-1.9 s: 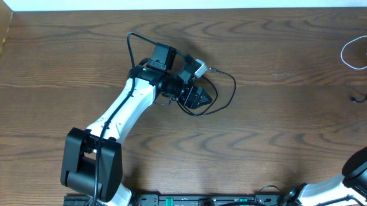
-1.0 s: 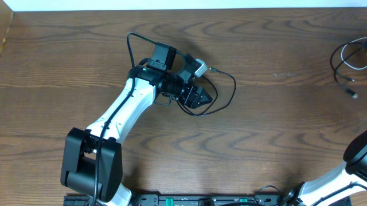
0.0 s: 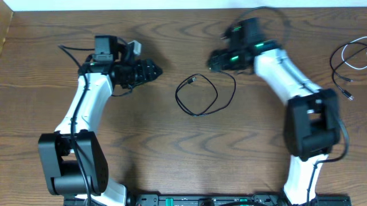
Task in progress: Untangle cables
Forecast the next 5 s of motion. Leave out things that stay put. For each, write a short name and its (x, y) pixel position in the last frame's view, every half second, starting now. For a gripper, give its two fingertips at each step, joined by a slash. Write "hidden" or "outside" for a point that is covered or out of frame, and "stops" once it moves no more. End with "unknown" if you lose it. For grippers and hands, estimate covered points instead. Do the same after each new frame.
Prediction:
long black cable: (205, 93) (205, 93) (205, 93) (220, 85) (275, 84) (327, 82) (333, 83) stops
robot's left gripper: (146, 76)/(160, 71) (139, 79)/(154, 72) (139, 80)/(154, 73) (145, 82)/(160, 76) (149, 84)/(166, 77) stops
robot's right gripper: (202, 67)/(220, 65) (171, 95)/(186, 92) (174, 100)/(179, 98) (199, 82)/(199, 82) (274, 19)/(274, 19) outside outside (272, 42)/(306, 45) (274, 70)/(309, 73) (270, 51)/(303, 52) (275, 101)/(306, 102)

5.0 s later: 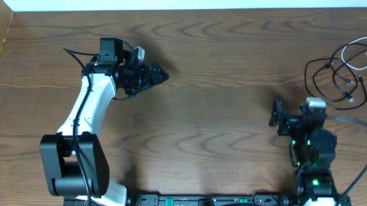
robot's left gripper: (148, 84)/(168, 76) (148, 84)/(168, 76) (148, 84)/(168, 76) (148, 84)/(168, 76) (140, 66)/(163, 68) (118, 89)/(149, 99) (114, 110)/(144, 118) (111, 113)/(141, 119) stops
robot's right gripper: (275, 101)/(306, 102) (277, 113)/(308, 113) stops

